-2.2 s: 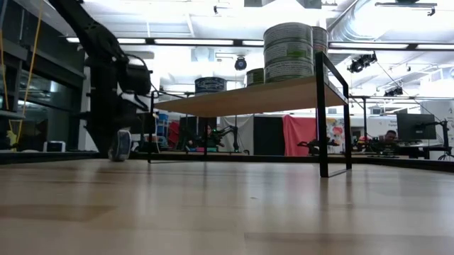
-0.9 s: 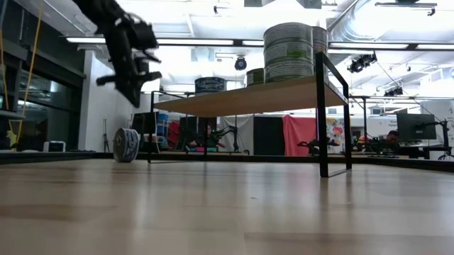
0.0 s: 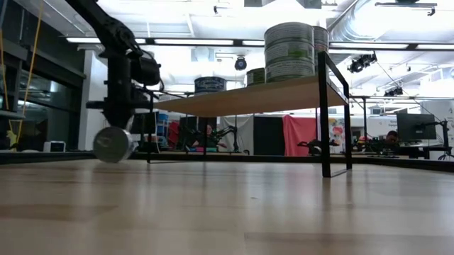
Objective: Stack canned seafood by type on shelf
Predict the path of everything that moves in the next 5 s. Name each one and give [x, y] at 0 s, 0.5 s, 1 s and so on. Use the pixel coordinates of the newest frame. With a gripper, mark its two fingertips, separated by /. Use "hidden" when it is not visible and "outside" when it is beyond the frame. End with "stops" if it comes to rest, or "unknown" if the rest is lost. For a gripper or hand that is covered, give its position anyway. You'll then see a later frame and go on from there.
blue tuna can: [113, 145] [98, 144] [81, 143] [40, 141] [30, 140] [29, 140] [24, 143] [15, 151] [6, 158] [3, 161] [3, 161]
robot's left gripper: [119, 133]/[119, 133] [103, 131]/[103, 131] [89, 125]/[89, 125] [65, 118]/[65, 118] [82, 92]/[82, 92] [46, 60]/[33, 57] [57, 76]/[9, 63] [50, 110]/[2, 106] [35, 111]/outside outside outside

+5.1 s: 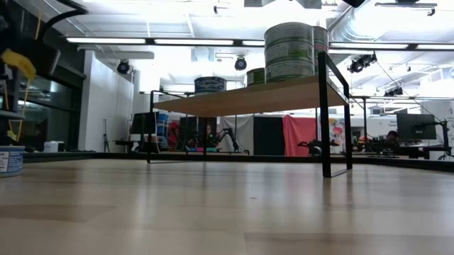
blue tuna can: [3, 161] [63, 166] [123, 171] [135, 172] [136, 172] [139, 173] [140, 173] [140, 173] [133, 166] [115, 150] [96, 139]
robot's left gripper: outside [72, 133]/[72, 133] [174, 39]/[174, 39] [106, 77]/[106, 77] [99, 120]/[99, 120] [89, 135]/[89, 135] [90, 137]/[90, 137] [89, 138]/[89, 138] [87, 140]/[87, 140] [89, 144]/[89, 144] [93, 134]/[93, 134]
robot's right gripper: outside outside outside [197, 149]/[197, 149] [193, 170]/[193, 170] [194, 171]/[194, 171] [196, 172]/[196, 172] [195, 172]/[195, 172] [189, 165]/[189, 165] [165, 136]/[165, 136] [122, 69]/[122, 69]

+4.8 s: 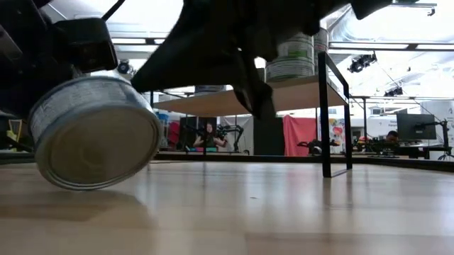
blue tuna can: [96, 133] [97, 148] [99, 164] [100, 176] [100, 176] [109, 162] [118, 148] [127, 135] [147, 135] [167, 135] [179, 119]
robot's left gripper: [86, 145]/[86, 145] [117, 126]/[117, 126] [65, 75]/[65, 74] [72, 105]/[72, 105] [66, 125]/[66, 125] [68, 143]/[68, 143] [114, 138]/[114, 138] [121, 144]/[121, 144] [121, 148]/[120, 148] [74, 127]/[74, 127] [65, 114]/[65, 114]
robot's right gripper: [136, 93]/[136, 93] [118, 65]/[118, 65] [174, 102]/[174, 102] [187, 143]/[187, 143] [186, 155]/[186, 155] [191, 167]/[191, 167] [186, 185]/[186, 185] [142, 92]/[142, 92] [132, 54]/[132, 54] outside outside/[205, 56]

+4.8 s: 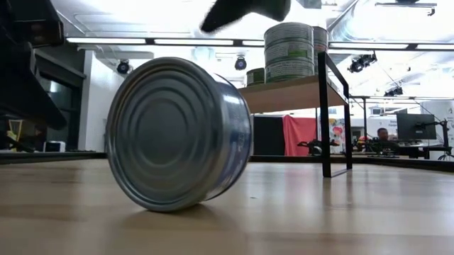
blue tuna can: [179, 135] [180, 97] [181, 59] [182, 21] [200, 48] [209, 66] [210, 71] stops
robot's left gripper: [56, 113]/[56, 113] [80, 117]/[80, 117] [88, 79]/[88, 79] [102, 35]/[102, 35] [108, 55]/[108, 55] [130, 41]/[130, 41] [126, 41]/[126, 41] outside [165, 9]/[165, 9] [121, 37]/[121, 37] [116, 58]/[116, 58]
robot's right gripper: outside/[197, 23] [143, 80]/[207, 131] outside/[169, 6] [177, 7]/[183, 9] [209, 55]/[211, 51] [212, 70]/[211, 64] [211, 73]/[211, 62] [200, 33]/[205, 33] [278, 3]/[278, 4] outside outside

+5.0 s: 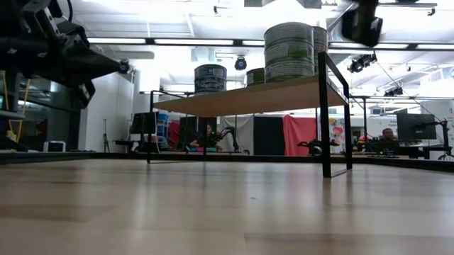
robot's left gripper: [116, 58]/[116, 58] [116, 60]/[116, 60] [116, 60]/[116, 60] [116, 60]/[116, 60] [116, 61]/[116, 61] [116, 61]/[116, 61] [116, 61]/[116, 61] [116, 61]/[116, 61] [116, 61]/[116, 61] [107, 47]/[107, 47] [110, 51]/[110, 51]
robot's right gripper: outside [370, 8]/[370, 8] [357, 77]/[357, 77] [360, 73]/[360, 73] [369, 56]/[369, 56] [369, 56]/[369, 56] [359, 64]/[359, 64] stops

